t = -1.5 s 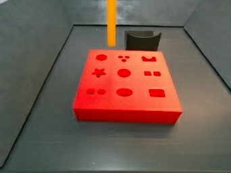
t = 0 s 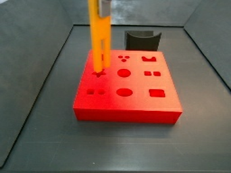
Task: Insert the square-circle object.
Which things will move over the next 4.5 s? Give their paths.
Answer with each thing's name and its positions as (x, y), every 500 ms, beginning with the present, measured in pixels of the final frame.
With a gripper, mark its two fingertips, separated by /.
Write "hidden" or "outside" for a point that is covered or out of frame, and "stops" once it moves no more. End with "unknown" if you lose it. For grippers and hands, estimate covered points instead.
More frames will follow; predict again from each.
orange two-pronged peg: (100, 32) (98, 42) (98, 44) (95, 50) (93, 58) (92, 63) (92, 68) (92, 73) (92, 78) (91, 83)
robot gripper: (105, 17)/(97, 13) (100, 28)/(95, 23) (97, 31)/(97, 25) (93, 38)/(95, 32) (91, 45)/(93, 40) (90, 51)/(92, 45) (90, 56)/(92, 50) (89, 61)/(92, 56) (89, 67)/(92, 62) (88, 72)/(92, 66)

